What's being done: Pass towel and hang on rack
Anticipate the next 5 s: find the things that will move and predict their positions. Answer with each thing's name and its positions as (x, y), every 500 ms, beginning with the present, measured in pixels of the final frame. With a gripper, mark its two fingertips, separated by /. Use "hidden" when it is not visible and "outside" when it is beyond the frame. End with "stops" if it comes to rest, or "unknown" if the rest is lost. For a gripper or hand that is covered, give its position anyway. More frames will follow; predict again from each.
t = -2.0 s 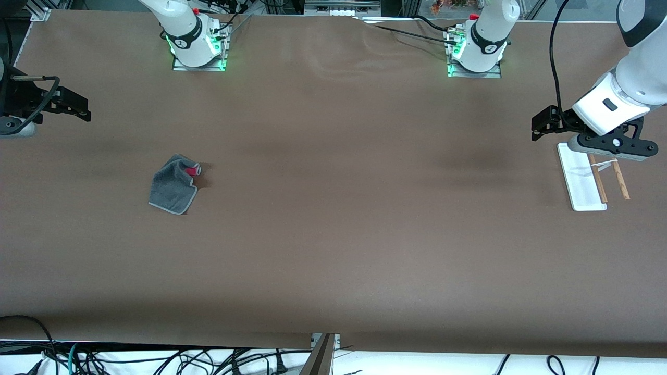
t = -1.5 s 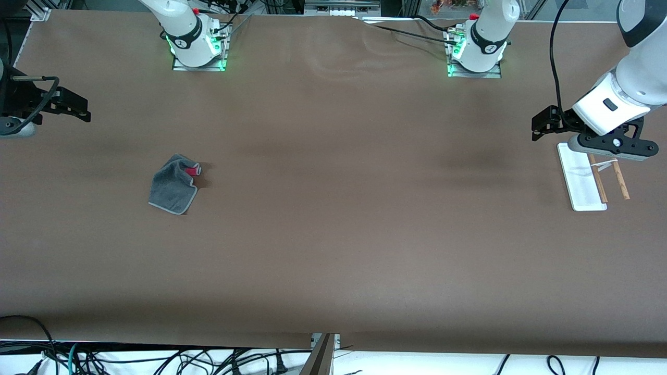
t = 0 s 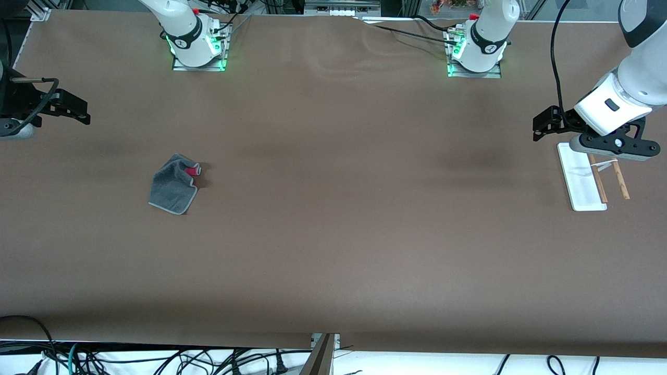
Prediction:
robot's right gripper: (42, 123)/(87, 120) (50, 139)/(93, 137) (69, 174)/(109, 172) (99, 200)/(135, 197) (130, 218)/(161, 215) (145, 220)/(174, 217) (158, 221)/(187, 217) (177, 202)/(206, 198) (169, 192)/(198, 188) (167, 187)/(195, 183) (177, 183)/(188, 181)

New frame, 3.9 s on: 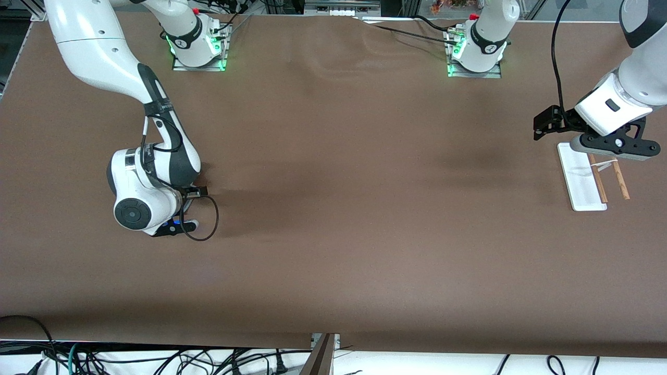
grey and pink towel: hidden hidden hidden hidden (183, 191) (173, 211) (182, 211) (234, 211) (297, 188) (321, 172) (343, 156)
robot's left gripper: (538, 135)/(580, 142) (538, 135)/(580, 142) (538, 135)/(580, 142) (538, 135)/(580, 142) (538, 135)/(580, 142) (528, 144)/(568, 150) (511, 151)/(544, 163) (473, 154)/(492, 175) (447, 164)/(455, 196) (431, 173)/(432, 208) (411, 171)/(411, 206)
robot's right gripper: (170, 193)/(198, 189) (168, 188)/(196, 184) (173, 183)/(191, 181) (181, 183)/(182, 183) (165, 195)/(165, 195) (150, 198)/(151, 198) (156, 197)/(157, 197) (210, 194)/(211, 194) (281, 173)/(282, 172) (329, 150)/(330, 150) (349, 138)/(350, 138)

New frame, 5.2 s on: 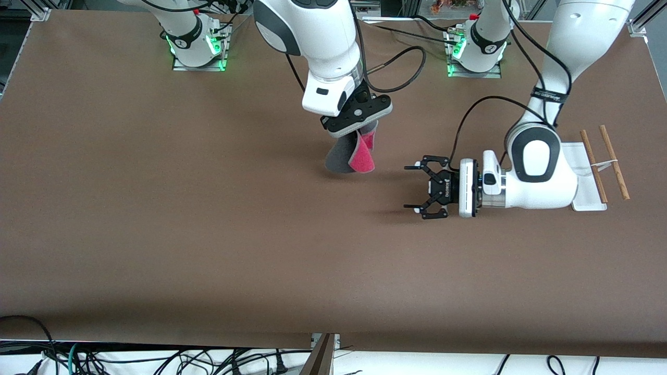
grey and pink towel: (352, 150) (355, 151) (358, 152) (360, 153) (359, 153) (360, 158) (372, 178) (434, 178) (520, 174) (590, 165) (605, 160)
robot's left gripper: (402, 170)/(402, 206) (377, 155)/(374, 188) (381, 148)/(378, 180) (372, 152)/(369, 175) (368, 165)/(368, 166) (370, 167)/(370, 168) (380, 169)/(380, 170) (451, 173)/(450, 174) (549, 165)/(549, 166) (628, 151)/(628, 152) (653, 159)/(653, 160)
robot's right gripper: (356, 135)/(356, 134) (365, 138)/(366, 137) (365, 138)/(366, 138) (365, 138)/(366, 138) (365, 139)/(365, 139) (360, 142)/(368, 139) (345, 146)/(377, 132) (311, 162)/(347, 149) (254, 179)/(293, 170) (209, 190)/(252, 184) (149, 197)/(195, 195)

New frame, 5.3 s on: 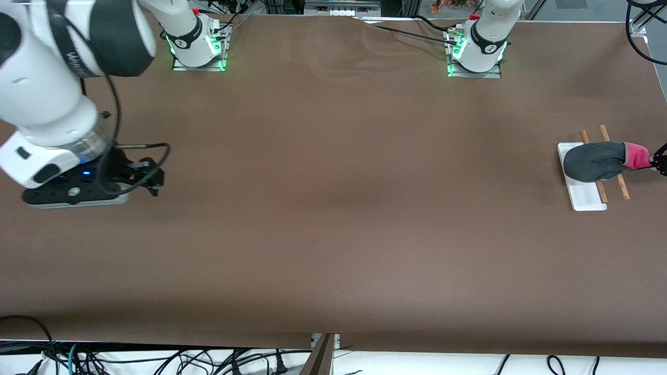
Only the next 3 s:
robot's left gripper: (644, 166)/(644, 167) (644, 164)/(652, 182) (647, 161)/(661, 188) outside outside (641, 145)/outside (565, 151)/(607, 154)
robot's right gripper: (107, 195)/(155, 192) (60, 181)/(107, 180) (36, 166)/(83, 164) (42, 140)/(87, 138) (37, 132)/(83, 130) (29, 124)/(77, 122) (27, 123)/(74, 121)

